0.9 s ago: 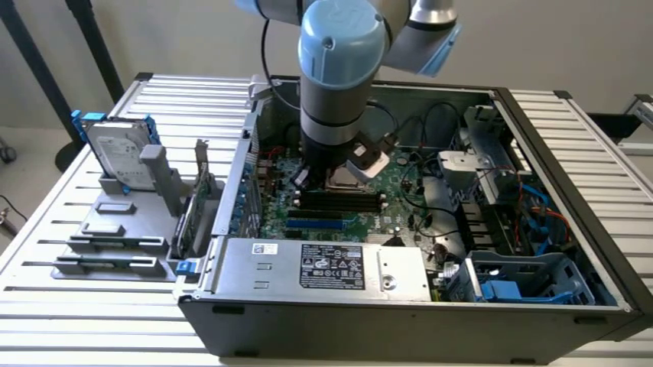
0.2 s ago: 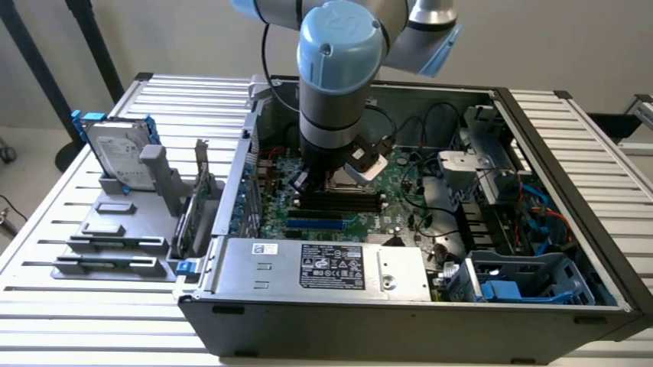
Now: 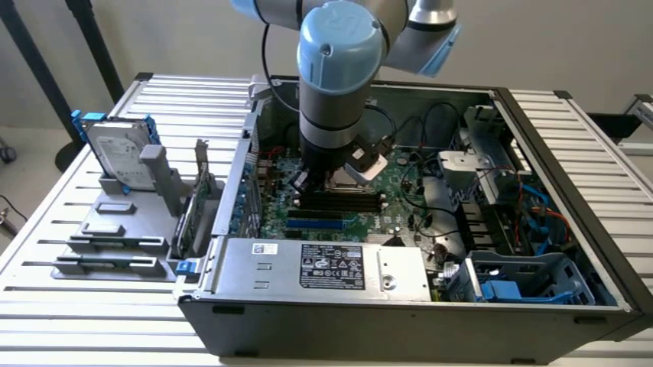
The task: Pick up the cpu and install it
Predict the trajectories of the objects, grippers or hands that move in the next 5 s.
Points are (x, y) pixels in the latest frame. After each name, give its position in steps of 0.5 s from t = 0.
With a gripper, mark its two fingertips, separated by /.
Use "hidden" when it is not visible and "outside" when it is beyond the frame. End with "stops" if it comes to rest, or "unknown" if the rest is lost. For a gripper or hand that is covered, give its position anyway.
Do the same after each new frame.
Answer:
gripper: (322, 186)/(322, 186) (321, 186)/(322, 186) (321, 186)/(321, 186) (321, 186)/(321, 186) (321, 187)/(321, 187) (321, 187)/(321, 187) (321, 186)/(321, 186) (321, 181)/(321, 181) (321, 174)/(321, 174) (320, 168)/(320, 168) (319, 163)/(319, 162)

